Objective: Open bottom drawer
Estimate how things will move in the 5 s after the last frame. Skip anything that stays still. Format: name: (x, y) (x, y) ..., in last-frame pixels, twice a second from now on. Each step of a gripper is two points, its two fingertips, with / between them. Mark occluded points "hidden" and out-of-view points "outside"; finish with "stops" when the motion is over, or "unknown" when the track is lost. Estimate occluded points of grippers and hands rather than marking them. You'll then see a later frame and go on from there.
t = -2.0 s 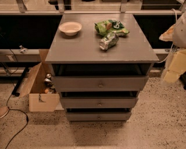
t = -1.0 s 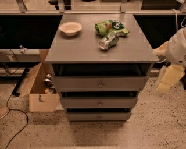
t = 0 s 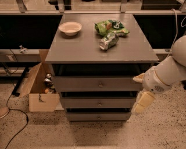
robot gripper: (133, 79)/(134, 113) (126, 90)/(127, 124) (117, 100)/(119, 130) (109, 102)/(109, 129) (105, 104)/(105, 129) (105, 106)/(106, 132) (108, 110)/(110, 135) (107, 112)/(111, 136) (107, 114)/(112, 137) (107, 115)/(113, 138) (107, 116)/(114, 138)

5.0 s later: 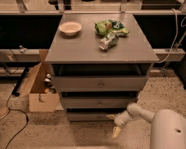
robot gripper: (107, 116)/(114, 138) (107, 113)/(115, 136) (107, 111)/(115, 132) (109, 109)/(116, 131) (112, 108)/(117, 129) (114, 108)/(117, 128) (114, 110)/(117, 127) (117, 115)/(118, 125) (119, 122)/(120, 127) (120, 124)/(121, 132) (119, 118)/(122, 137)

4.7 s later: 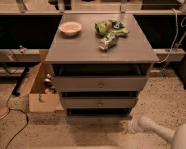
grey drawer with round knob: (99, 117) (99, 117) (99, 117) (99, 117) (99, 117) (99, 117) (99, 119) (99, 122) stops
robot gripper: (120, 122)/(121, 135) (119, 116)/(123, 138) (117, 113)/(122, 137) (115, 111)/(120, 134) (114, 112)/(119, 133) (114, 113)/(118, 131) (116, 118)/(118, 129) (117, 122)/(118, 130) (117, 123)/(118, 131) (117, 124)/(118, 131) (118, 124)/(119, 134)

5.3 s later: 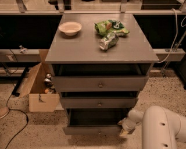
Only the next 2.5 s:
grey drawer with round knob: (99, 123) (99, 123) (99, 123) (99, 127) (99, 130) (99, 130)
robot gripper: (118, 124)/(120, 136) (118, 123)/(124, 144) (118, 125)/(124, 146) (120, 132)/(122, 145) (121, 137)/(122, 146) (121, 137)/(122, 147)

